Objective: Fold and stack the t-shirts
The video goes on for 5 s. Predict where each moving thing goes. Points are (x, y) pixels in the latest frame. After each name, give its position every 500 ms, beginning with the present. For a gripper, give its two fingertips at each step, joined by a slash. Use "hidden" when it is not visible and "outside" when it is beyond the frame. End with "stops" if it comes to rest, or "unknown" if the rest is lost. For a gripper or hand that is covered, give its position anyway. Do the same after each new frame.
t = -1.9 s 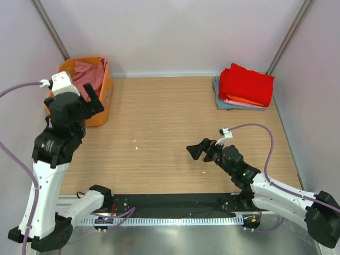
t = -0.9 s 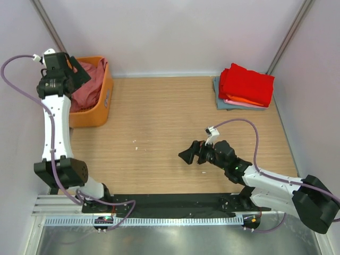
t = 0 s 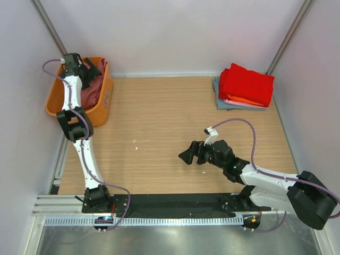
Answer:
salmon pink t-shirt: (87, 87) (87, 87) (89, 56) (131, 122) (153, 156) (153, 156) (153, 156) (153, 156) (165, 144) (175, 139) (177, 138)
robot's left gripper: (90, 84)/(101, 74) (100, 79)/(100, 79) (89, 19)/(89, 19) (112, 56)/(128, 52) (115, 134)/(133, 129) (110, 149)/(128, 145) (113, 148)/(130, 143) (113, 147)/(131, 143) (124, 151)/(139, 149) (163, 163)/(180, 169) (158, 173)/(173, 178)
robot's right gripper: (180, 154)/(192, 152) (181, 150)/(193, 150) (182, 149)/(193, 148) (195, 142)/(206, 139) (201, 136)/(218, 137) (165, 135)/(183, 130) (148, 133)/(162, 129) (153, 127)/(153, 127) (203, 108)/(203, 108) (222, 125)/(223, 125) (225, 131)/(225, 131)

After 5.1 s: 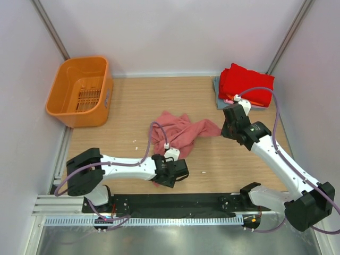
salmon pink t-shirt: (178, 138) (179, 137) (184, 141) (191, 150) (217, 153) (173, 134) (176, 139) (177, 140) (177, 140) (174, 134) (170, 126)
robot's left gripper: (156, 177)/(168, 182) (157, 180)/(157, 180) (140, 152)/(140, 152) (95, 107)/(95, 107) (109, 87)/(109, 87) (103, 59)/(121, 56) (127, 75)/(147, 74) (121, 129)/(139, 126) (131, 123)/(147, 119) (131, 111)/(146, 107) (132, 100)/(147, 96)
robot's right gripper: (225, 131)/(226, 131) (226, 131)/(226, 131) (237, 111)/(238, 111) (311, 119)/(312, 119) (311, 90)/(312, 90) (210, 72)/(227, 75) (218, 64)/(240, 70) (200, 127)/(219, 128) (183, 109)/(199, 110) (182, 100)/(197, 102) (180, 88)/(194, 92)

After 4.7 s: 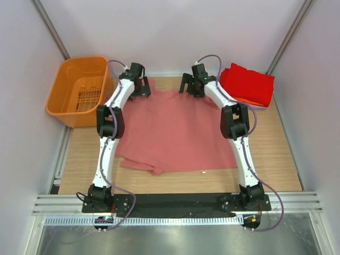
salmon pink t-shirt: (171, 127) (170, 126) (169, 125) (169, 125) (169, 125) (169, 125) (169, 125) (169, 125) (169, 125) (169, 134) (168, 138)
robot's left gripper: (132, 100)/(147, 96) (129, 84)/(146, 79) (93, 130)/(114, 125) (90, 147)/(110, 142) stops
robot's right gripper: (180, 92)/(194, 96) (172, 89)/(187, 90) (149, 154)/(157, 147) (149, 177)/(153, 171) (146, 172)/(151, 166) (146, 167)/(149, 164) (148, 166)/(153, 162) (150, 167)/(158, 160) (150, 165)/(152, 163) (153, 186)/(153, 186) (161, 194)/(169, 184)

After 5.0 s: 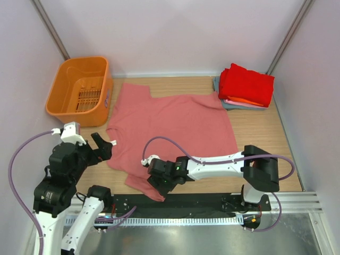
robot's left gripper: (91, 148)/(111, 143) (79, 148)/(100, 142) (79, 151)/(100, 145) (80, 154)/(100, 148) (112, 173)/(125, 164) (122, 176)/(130, 166) (121, 173)/(126, 167) (123, 170)/(123, 170) (120, 172)/(120, 172) (121, 173)/(121, 173) (123, 174)/(123, 174)
robot's right gripper: (161, 194)/(169, 184) (138, 194)/(145, 185) (139, 189)/(139, 189) (130, 179)/(130, 179) (136, 174)/(136, 173) (133, 178)/(134, 177) (133, 181)/(134, 180) (133, 182)/(137, 178) (195, 143)/(211, 145) (225, 164)/(238, 176) (230, 166)/(237, 173)

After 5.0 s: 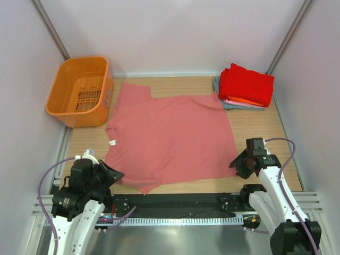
salmon pink t-shirt: (168, 138) (168, 138) (168, 138) (168, 138) (168, 138) (168, 138) (168, 137) (166, 132) (166, 128) stops
robot's left gripper: (123, 174)/(123, 174) (123, 172)/(123, 172) (124, 168)/(124, 168) (127, 166)/(127, 166) (127, 165)/(127, 165) (126, 164)/(126, 164) (120, 162)/(120, 162) (118, 162)/(118, 162) (118, 141)/(118, 141) (118, 131)/(118, 131) (117, 128)/(117, 128)
robot's right gripper: (230, 167)/(236, 173) (229, 169)/(235, 176) (233, 168)/(239, 174) (238, 165)/(245, 171) (236, 169)/(243, 175) (232, 172)/(236, 177) (234, 168)/(235, 169) (234, 156)/(234, 156) (232, 134)/(233, 134) (230, 129)/(230, 130) (227, 127)/(228, 127)

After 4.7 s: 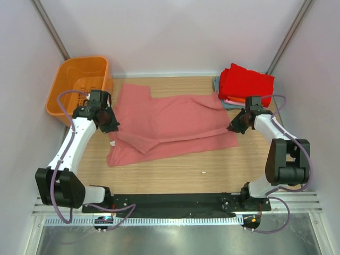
robot's left gripper: (117, 129)/(117, 129) (117, 125)/(118, 124) (108, 129)/(119, 122) (115, 160)/(126, 150) (114, 163)/(123, 153) (118, 161)/(118, 160) (116, 157)/(116, 157) (105, 144)/(118, 133) (96, 142)/(112, 132) (88, 142)/(105, 131) (87, 142)/(104, 131)
robot's right gripper: (229, 129)/(229, 129) (223, 119)/(229, 125) (229, 114)/(241, 124) (227, 142)/(239, 152) (232, 140)/(235, 143) (233, 144)/(233, 144) (239, 151)/(239, 151) (233, 147)/(244, 162) (166, 125)/(173, 124) (140, 143)/(147, 138) (142, 149)/(148, 143)

